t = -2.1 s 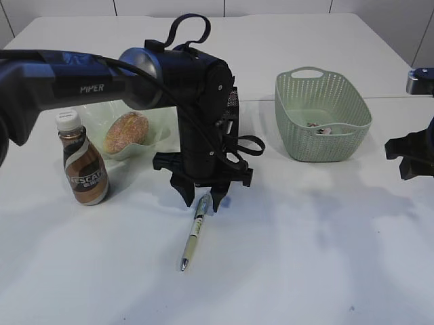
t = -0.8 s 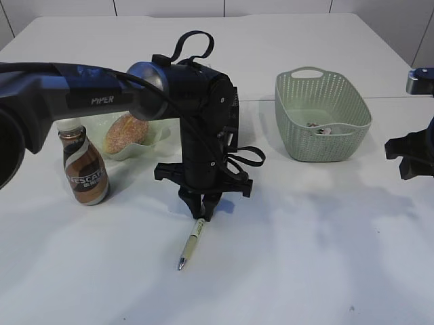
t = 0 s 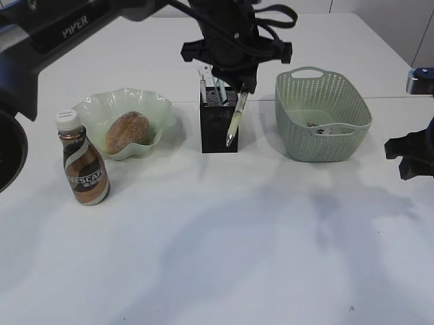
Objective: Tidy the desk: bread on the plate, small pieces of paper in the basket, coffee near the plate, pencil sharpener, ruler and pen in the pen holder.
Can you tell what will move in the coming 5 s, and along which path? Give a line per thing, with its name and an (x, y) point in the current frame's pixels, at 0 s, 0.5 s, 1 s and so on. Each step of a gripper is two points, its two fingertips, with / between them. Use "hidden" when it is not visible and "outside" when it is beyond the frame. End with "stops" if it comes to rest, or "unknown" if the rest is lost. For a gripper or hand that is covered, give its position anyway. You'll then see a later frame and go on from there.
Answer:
cream ballpoint pen: (238, 111) (229, 75) (255, 49) (285, 15) (292, 0) hidden hidden (260, 4) (247, 14) (228, 29) (199, 49)
robot's left gripper: (247, 85)/(253, 85) (237, 47)/(244, 48) (258, 19)/(265, 20) outside outside outside outside outside (271, 11)/(278, 12) outside (216, 8)/(222, 10)

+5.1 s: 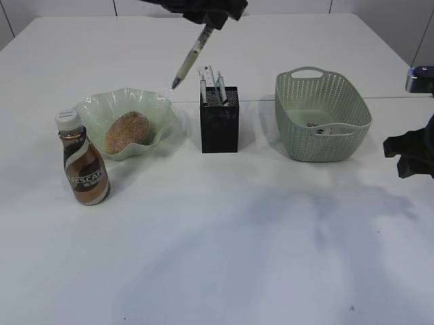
cream ballpoint pen: (195, 52) (200, 45) (201, 42) (209, 43) (216, 53) (222, 64) (222, 67) (222, 68) (223, 80) (226, 97) (227, 107)
robot's left gripper: (217, 15)/(223, 17) (218, 7)/(224, 9) outside (211, 14)/(216, 14) (222, 39)/(227, 40) (225, 51)/(230, 52) (225, 53)/(230, 54) (225, 55)/(230, 55) (225, 74)/(230, 75) (221, 64)/(229, 65) (218, 61)/(238, 65)
robot's right gripper: (403, 173)/(433, 173) (403, 173)/(433, 173) (403, 173)/(433, 173) (402, 171)/(432, 171) (401, 168)/(430, 168) (400, 167)/(430, 167) (401, 167)/(430, 167) (400, 165)/(429, 165) (398, 162)/(427, 162) stops

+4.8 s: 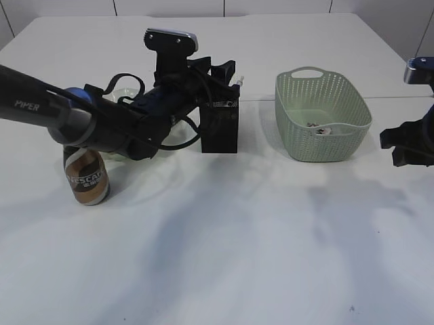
robot's left gripper: (217, 63)/(236, 65) (221, 43)/(242, 47) (197, 0)/(220, 8) (113, 17)/(140, 28) (5, 73)/(35, 87) outside outside stops
robot's right gripper: (398, 161)/(427, 161) (397, 160)/(426, 160) (398, 162)/(427, 161) (416, 150)/outside outside outside outside outside outside outside outside

